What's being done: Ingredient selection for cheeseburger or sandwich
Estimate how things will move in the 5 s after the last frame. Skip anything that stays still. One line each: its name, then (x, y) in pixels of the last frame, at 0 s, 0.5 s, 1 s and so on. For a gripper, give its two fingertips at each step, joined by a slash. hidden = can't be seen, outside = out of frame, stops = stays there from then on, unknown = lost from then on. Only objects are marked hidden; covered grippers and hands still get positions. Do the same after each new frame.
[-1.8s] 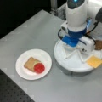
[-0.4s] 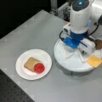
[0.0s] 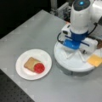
bread slice: hidden hidden hidden hidden (59, 41) (59, 41) (59, 45) stops
yellow cheese slice: (95, 61) (97, 56) (98, 49) (97, 46) (95, 42) (95, 42) (91, 39) stops
brown burger patty: (98, 44) hidden hidden hidden hidden hidden hidden hidden hidden hidden (72, 35)
gripper: (71, 47)/(84, 52) (70, 48)/(84, 51) (69, 51)/(83, 49) (70, 54)/(82, 49) (71, 55)/(81, 48) (71, 55)/(81, 48) (65, 50)/(77, 44) (63, 45)/(75, 38) (62, 43)/(76, 39) (58, 36)/(72, 39) (49, 29)/(60, 34)

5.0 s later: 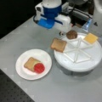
gripper: (49, 29)/(60, 34) (43, 29)/(53, 34) (43, 32)/(50, 34) (44, 34)/(50, 35) (47, 39)/(52, 39) (50, 42)/(55, 41) (52, 42)/(57, 41) (54, 44)/(59, 42) (55, 45)/(60, 43) (54, 44)/(59, 43) (56, 44)/(58, 43)

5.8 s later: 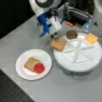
bread slice: (58, 44) (56, 39) (53, 34) (47, 37) (44, 42) (41, 48) (39, 54) (37, 59) (36, 60) stops
gripper: (56, 41)/(57, 41) (56, 34)/(56, 34) (52, 31)/(53, 30) (46, 33)/(46, 33) (43, 37)/(44, 37) (38, 45)/(39, 45) (35, 51)/(36, 51) (35, 56)/(36, 56) (35, 58)/(36, 58) (34, 57)/(35, 57) (35, 57)/(35, 57)

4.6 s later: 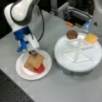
bread slice: (36, 60) (36, 60) (35, 60) (35, 61) (33, 62) (44, 69) stops
gripper: (34, 57)/(35, 57) (35, 57)/(35, 57) (35, 57)/(35, 57) (34, 57)/(34, 57) (32, 58)/(33, 58) (31, 59)/(33, 59) (29, 58)/(34, 59) (28, 58)/(34, 58) (26, 52)/(32, 54) (26, 48)/(34, 53) (30, 45)/(40, 51)

